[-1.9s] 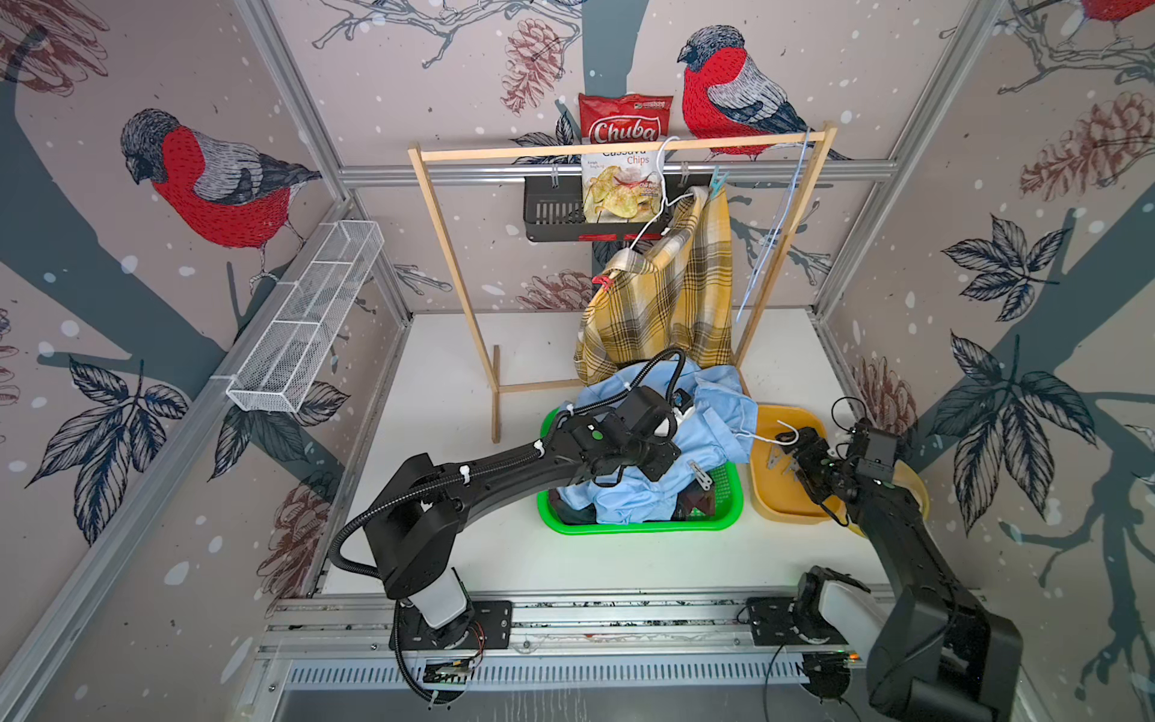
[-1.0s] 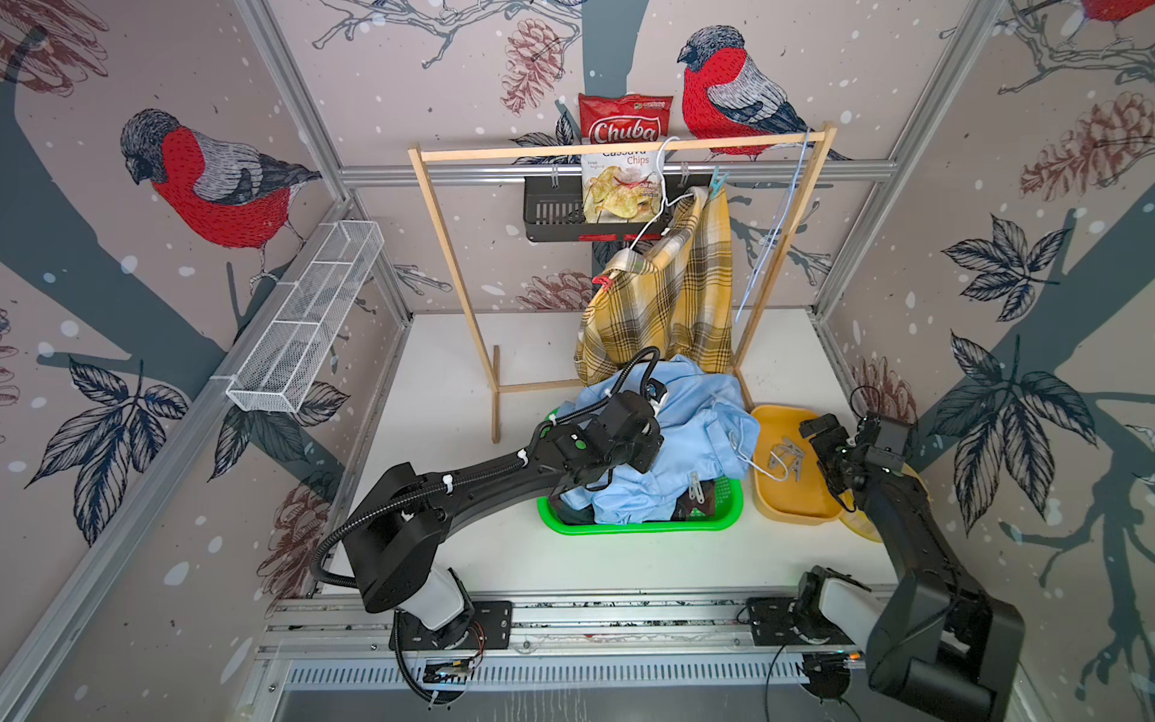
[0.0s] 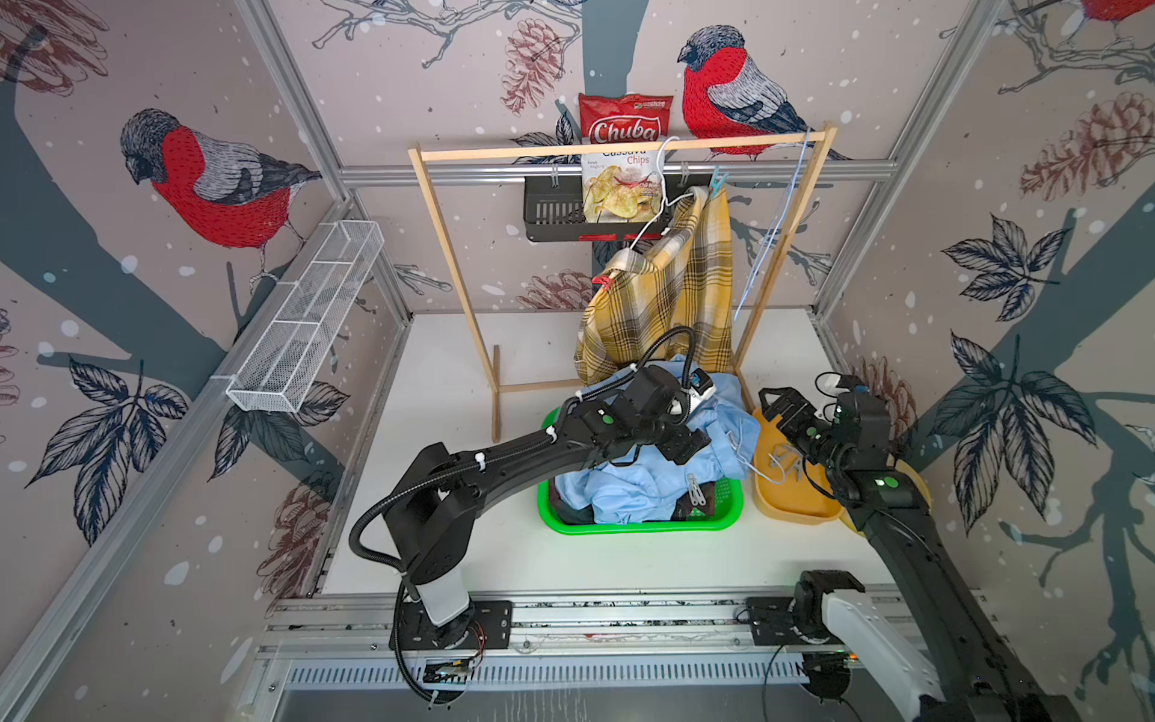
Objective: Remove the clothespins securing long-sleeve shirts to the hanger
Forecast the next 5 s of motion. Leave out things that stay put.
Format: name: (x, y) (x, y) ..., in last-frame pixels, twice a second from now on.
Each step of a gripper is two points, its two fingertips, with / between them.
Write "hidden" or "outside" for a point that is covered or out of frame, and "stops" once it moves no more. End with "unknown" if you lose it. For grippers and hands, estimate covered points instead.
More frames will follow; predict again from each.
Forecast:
white wire hanger: (709, 437) (709, 436) (703, 431) (686, 425) (686, 429) (681, 434) (679, 435) (682, 432) (691, 424) stops
grey clothespin: (695, 493) (694, 490) (684, 469) (646, 434) (648, 439) (644, 452) (643, 460) (647, 457) (657, 446) stops
robot's left gripper: (683, 412)/(708, 441) (702, 428)/(714, 445) (686, 404)/(687, 405) (671, 392)/(672, 393) (668, 391)/(670, 392) (663, 400)/(664, 401) (662, 417)/(664, 418) (681, 400)/(682, 401) (688, 393)/(690, 393) stops
robot's right gripper: (762, 391)/(789, 419) (767, 397)/(793, 423) (747, 397)/(774, 419) (686, 429)/(711, 444) (734, 418)/(765, 443) (711, 417)/(738, 441) (693, 380)/(712, 398) (701, 402)/(726, 416) (674, 438)/(690, 451) (680, 430)/(702, 442) (662, 437)/(679, 447)

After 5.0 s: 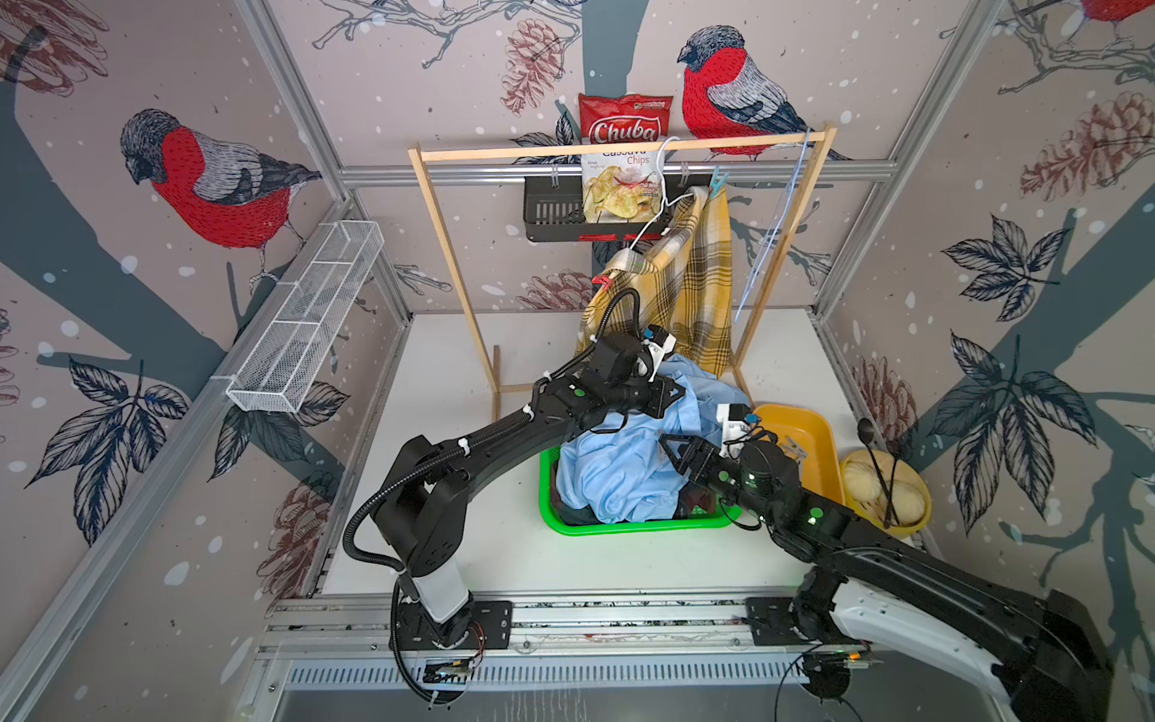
grey clothespin: (664, 446) (664, 446) (664, 446) (664, 446) (664, 446) (664, 446) (664, 447) (664, 451) (670, 469) (673, 448) (745, 419)
robot's left gripper: (682, 391)/(683, 391) (681, 389)/(682, 390) (681, 389)/(682, 390) (680, 390)/(681, 390) (681, 391)/(682, 391) (680, 392)/(681, 393) (680, 393)/(681, 393) (666, 390)/(667, 391) (659, 388)/(660, 388) stops
robot's right gripper: (662, 437)/(679, 447) (664, 441)/(674, 449) (657, 445)/(666, 452) (650, 439)/(656, 446) (649, 441)/(651, 448) (650, 442)/(651, 448) (650, 445)/(651, 449) (659, 457)/(660, 461) (666, 470)/(669, 474) (672, 456)/(674, 459) (753, 420)/(756, 425)

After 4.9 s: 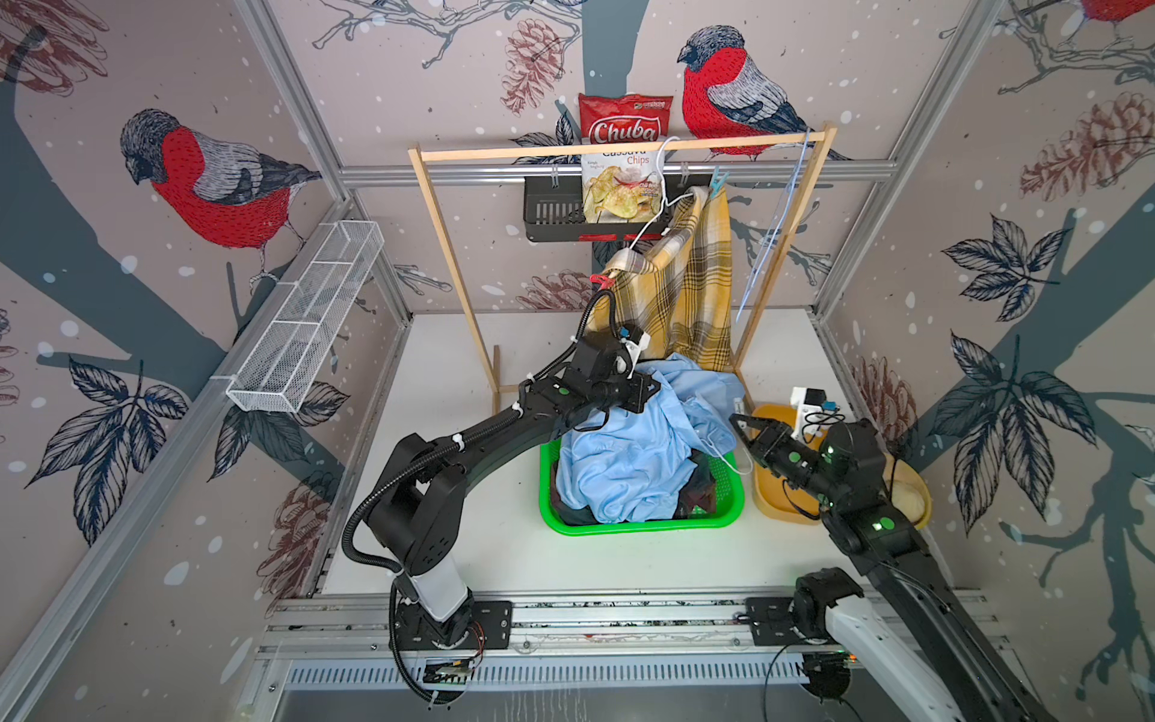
white wire hanger: (697, 424) (697, 424) (697, 424) (697, 424) (697, 422) (695, 408) stops
grey clothespin: (734, 410) (789, 458) hidden hidden hidden hidden (785, 473) stops
robot's left gripper: (657, 386)/(658, 386) (664, 387)/(665, 387) (657, 385)/(658, 385) (650, 384)/(651, 385) (651, 385)/(652, 385) (656, 390)/(657, 391) (644, 396)/(666, 406) (666, 416)/(688, 442) (704, 419)/(716, 443) (715, 415)/(724, 436) (718, 413)/(722, 420)
robot's right gripper: (731, 417)/(734, 421) (788, 457)/(796, 473) (750, 438)/(768, 455) (732, 464)/(748, 478) (730, 451)/(737, 458) (739, 430)/(741, 434) (742, 402)/(744, 404) stops

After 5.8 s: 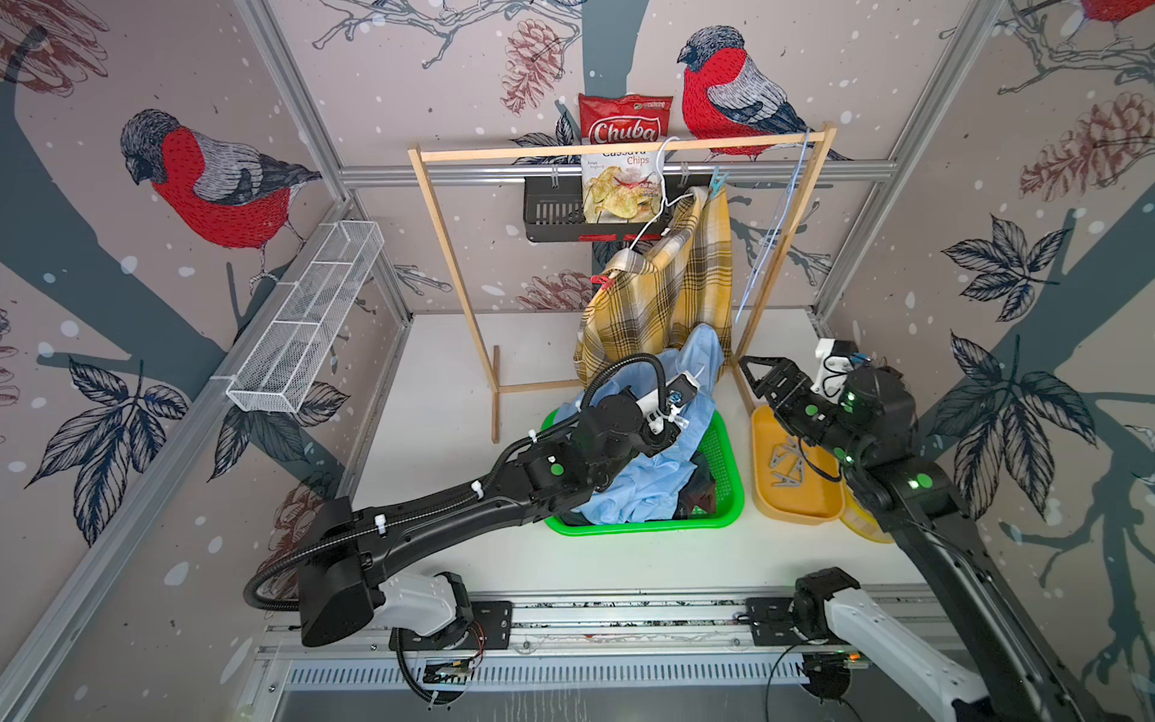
light blue shirt: (639, 433) (632, 443) (627, 450) stops
white wire hanger: (684, 399) (657, 414) (646, 420) (638, 421) (632, 416) (637, 396) (651, 366) (645, 335) (611, 301) (627, 394) (642, 433)
robot's left gripper: (673, 390)/(674, 391) (627, 399)/(628, 401) (626, 407)/(627, 408) (626, 420)/(626, 421) (614, 433)/(615, 435) (608, 427)/(609, 428) (629, 385)/(630, 386) (622, 341)/(624, 342) (568, 292)/(570, 293) (619, 381)/(620, 382) (647, 397)/(649, 398)
robot's right gripper: (741, 360)/(763, 387) (663, 417)/(701, 420) (662, 414)/(701, 415) (667, 375)/(670, 375) (677, 372)/(679, 372) (684, 362)/(701, 366) (697, 375)/(727, 385) (660, 400)/(689, 407) (663, 399)/(697, 408) (727, 346)/(756, 361) (673, 374)/(689, 386)

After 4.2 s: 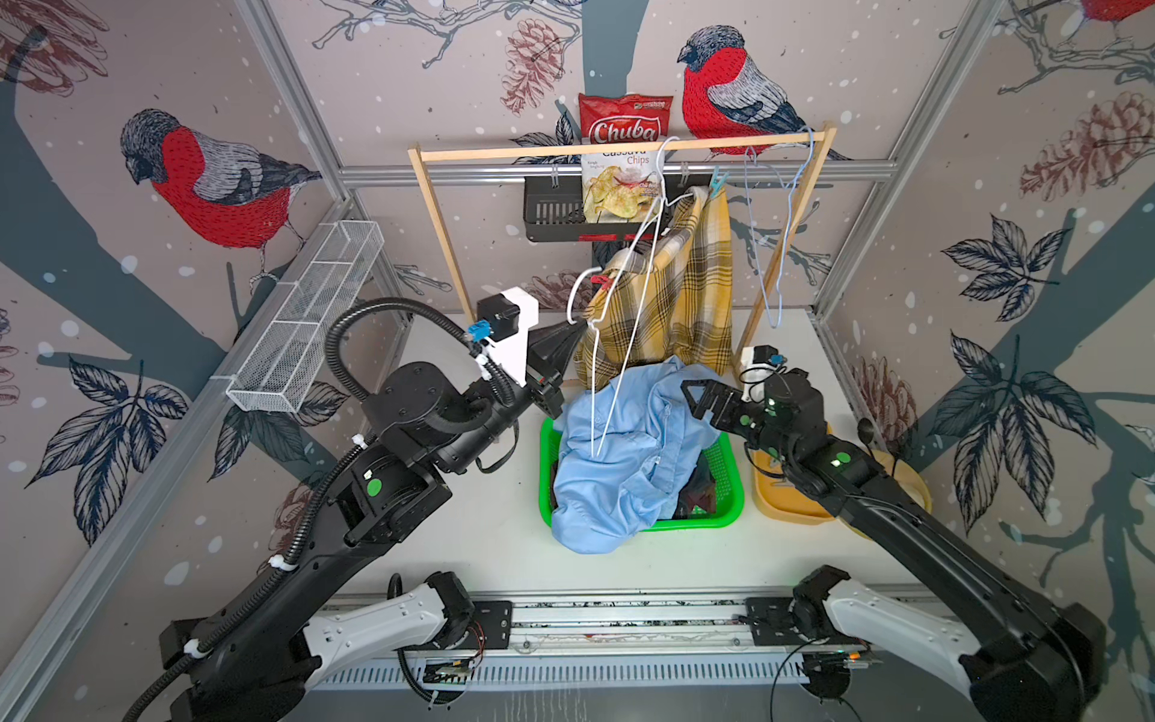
white wire hanger: (614, 319) (634, 422) (650, 433) (680, 414) (710, 395) (720, 392) (725, 392) (729, 392) (746, 374) (748, 363) (702, 388)
robot's left gripper: (584, 321)/(586, 322) (634, 396)/(635, 397) (649, 400)/(651, 402) (650, 404)/(651, 406) (623, 369)/(656, 399) (620, 416)/(647, 442) (662, 434)/(685, 456) (691, 435)/(701, 444) (709, 427)/(710, 427) (713, 405)/(714, 406) (661, 433)/(662, 435)
robot's right gripper: (683, 384)/(717, 396) (708, 356)/(730, 369) (661, 370)/(672, 380) (663, 364)/(664, 366) (695, 353)/(696, 354) (703, 352)/(703, 353) (710, 351)/(710, 353) (717, 355)/(718, 356) (723, 348)/(724, 363) (771, 335)/(779, 358) (795, 339)/(807, 365)

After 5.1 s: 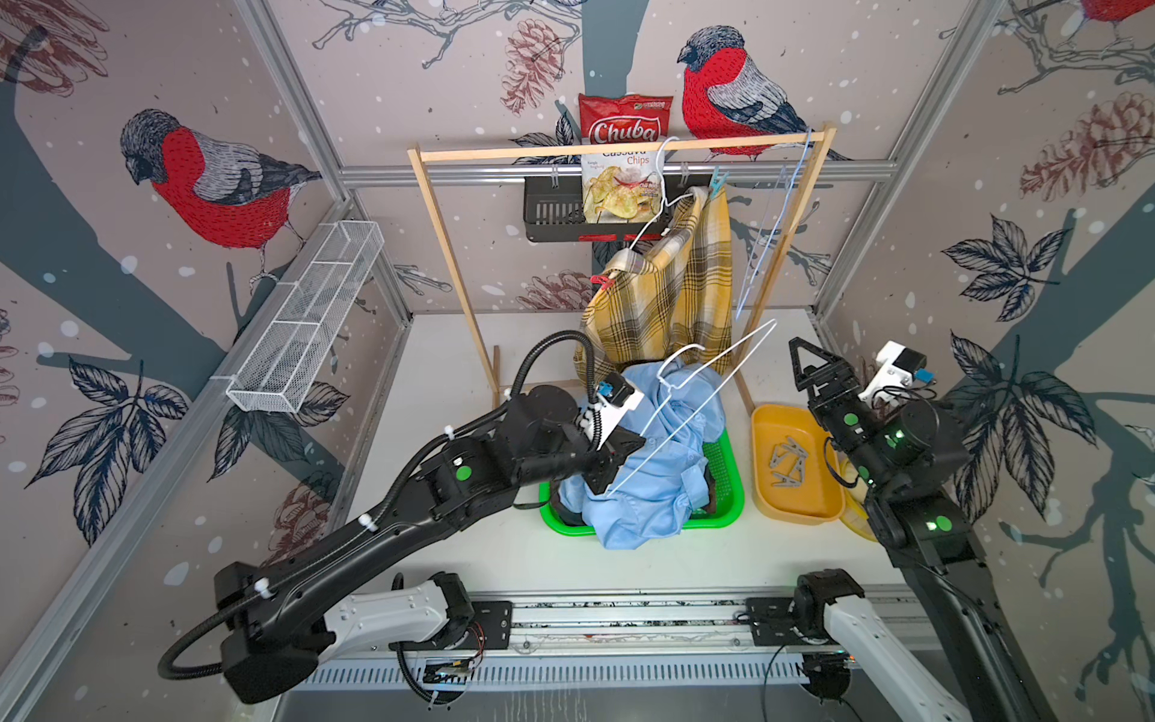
white wire hanger: (688, 397) (563, 370) (507, 294) (511, 260) (514, 226) (509, 238) stops
robot's left gripper: (641, 438)/(642, 440) (532, 422)/(533, 423) (504, 344)/(506, 344) (523, 264)/(524, 264) (517, 247)/(518, 247) (505, 267)/(526, 264) (465, 258)/(521, 252) (518, 353)/(564, 367) (610, 475)/(641, 496) (591, 454)/(626, 467) (573, 467)/(609, 474)
robot's right gripper: (793, 340)/(806, 366) (771, 346)/(787, 374) (760, 350)/(775, 375) (753, 361)/(769, 384) (711, 370)/(730, 382) (665, 381)/(687, 381) (683, 362)/(708, 369) (678, 350)/(708, 364) (655, 391)/(682, 401) (652, 441)/(676, 448) (657, 450)/(681, 459)

